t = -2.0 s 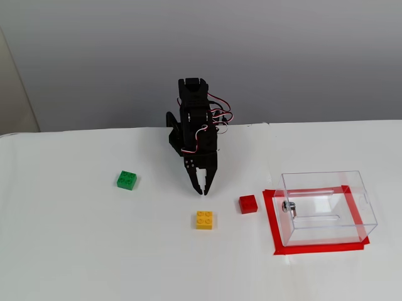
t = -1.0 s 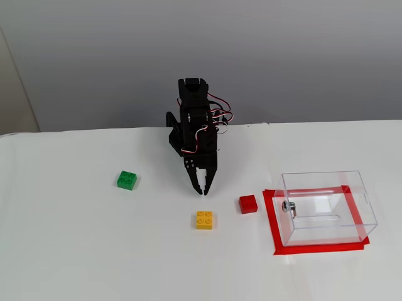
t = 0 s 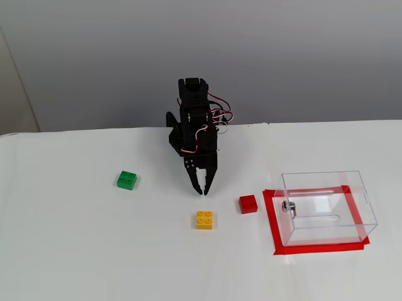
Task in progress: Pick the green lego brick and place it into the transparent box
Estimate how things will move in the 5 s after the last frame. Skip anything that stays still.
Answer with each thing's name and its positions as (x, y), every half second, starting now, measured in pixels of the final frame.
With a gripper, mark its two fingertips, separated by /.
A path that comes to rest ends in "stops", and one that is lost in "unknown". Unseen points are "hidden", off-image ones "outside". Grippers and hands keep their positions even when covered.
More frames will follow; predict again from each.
black robot gripper: (202, 194)/(205, 194) (202, 194)/(205, 194) (202, 194)/(205, 194) (202, 194)/(205, 194) (198, 193)/(202, 193) (180, 188)/(183, 189) (163, 183)/(165, 184) (143, 179)/(145, 180) (129, 176)/(130, 179) (127, 175)/(127, 180) (127, 172)/(125, 178)

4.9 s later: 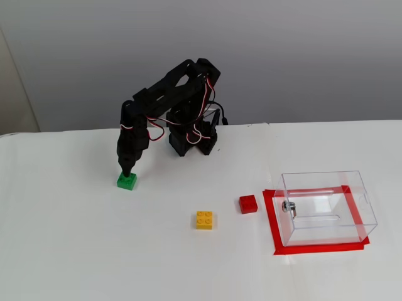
green lego brick: (127, 181) (127, 181) (127, 181) (127, 181) (126, 182) (116, 177) (145, 176) (179, 173) (234, 156) (275, 156) (302, 171)
black robot gripper: (128, 172)/(126, 177) (125, 171)/(121, 180) (127, 176)/(123, 186) (128, 177)/(125, 188) (128, 178)/(125, 189) (118, 173)/(116, 184) (140, 174)/(151, 183) (169, 173)/(190, 176) (225, 162)/(244, 152) (266, 165)/(282, 148) (293, 180)/(307, 163)

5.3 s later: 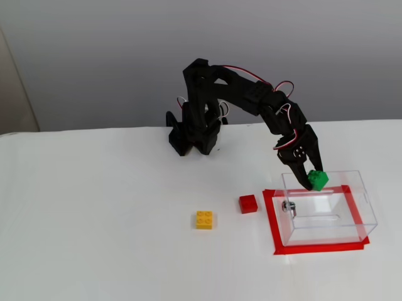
green lego brick: (318, 180) (324, 191) (329, 200) (322, 225) (323, 222) stops
black robot gripper: (310, 189)/(322, 172) (317, 200)/(329, 183) (322, 202)/(336, 184) (315, 204)/(332, 184) (299, 195)/(309, 184) (282, 186)/(286, 184) (228, 182)/(232, 183) (205, 181)/(209, 182) (201, 189)/(205, 190) (197, 199)/(202, 200) (197, 199)/(202, 200)

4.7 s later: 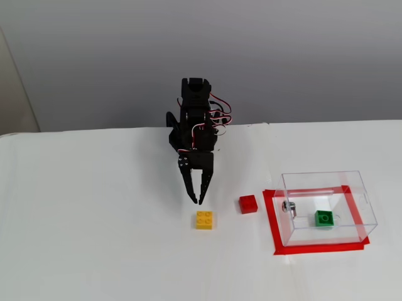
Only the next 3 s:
black robot gripper: (196, 203)/(200, 204) (198, 197)/(202, 198) (201, 192)/(204, 192) stops

